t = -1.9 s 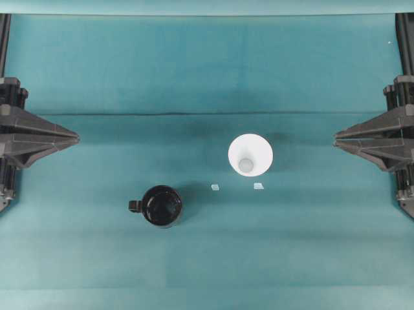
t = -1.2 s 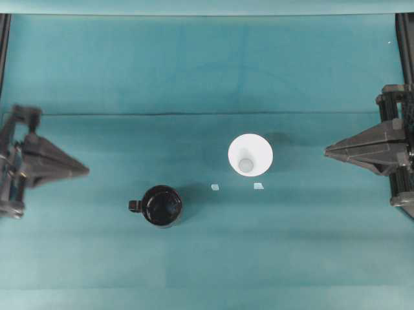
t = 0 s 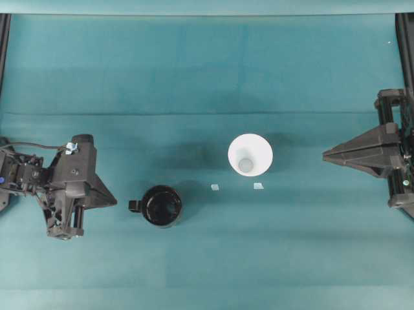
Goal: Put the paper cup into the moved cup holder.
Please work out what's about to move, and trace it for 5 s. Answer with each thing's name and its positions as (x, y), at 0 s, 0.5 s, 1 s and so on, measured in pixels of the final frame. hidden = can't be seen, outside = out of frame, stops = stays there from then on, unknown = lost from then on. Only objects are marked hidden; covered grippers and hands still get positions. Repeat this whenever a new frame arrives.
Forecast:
black cup holder with handle: (161, 206) (161, 206) (161, 206) (161, 206) (161, 206) (161, 206) (161, 204) (174, 198) (202, 180) (211, 183) (212, 182)
robot's left gripper: (108, 200) (108, 200) (124, 205) (132, 205) (132, 205) (133, 205) (135, 203) (146, 202) (177, 180) (185, 183) (187, 178)

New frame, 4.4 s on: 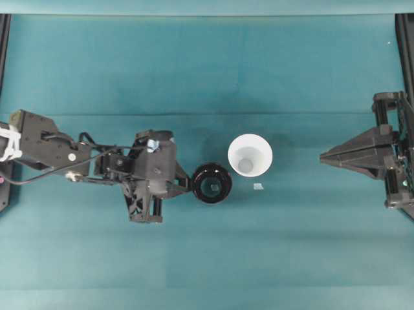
robot's left gripper: (185, 184) (186, 177) (187, 182) (189, 181) (189, 181) (189, 180) (173, 176) (153, 173) (139, 173) (133, 174) (133, 174)
robot's right gripper: (336, 153) (336, 152) (336, 152) (336, 152) (336, 152) (335, 154) (321, 141) (302, 139) (276, 130) (265, 136) (263, 142)

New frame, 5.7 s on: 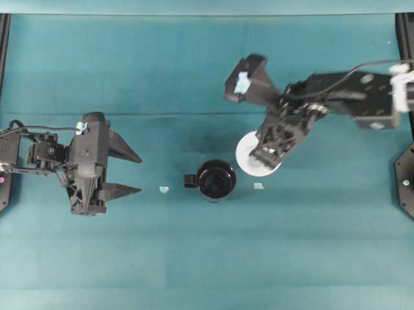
white paper cup: (258, 154) (263, 130) (228, 152) (224, 160) (220, 169) (217, 175) stops
robot's right gripper: (271, 137) (276, 114) (240, 134) (227, 157) (231, 159) (229, 155) (229, 155) (229, 153) (229, 152) (228, 150) (236, 138)

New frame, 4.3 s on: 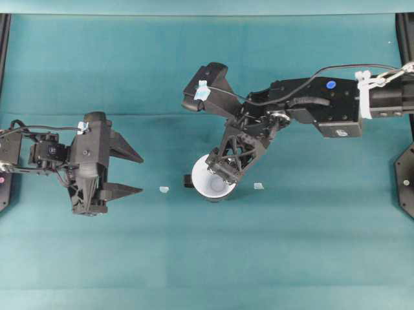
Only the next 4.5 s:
robot's right gripper: (229, 152) (232, 145) (267, 137) (271, 143) stops

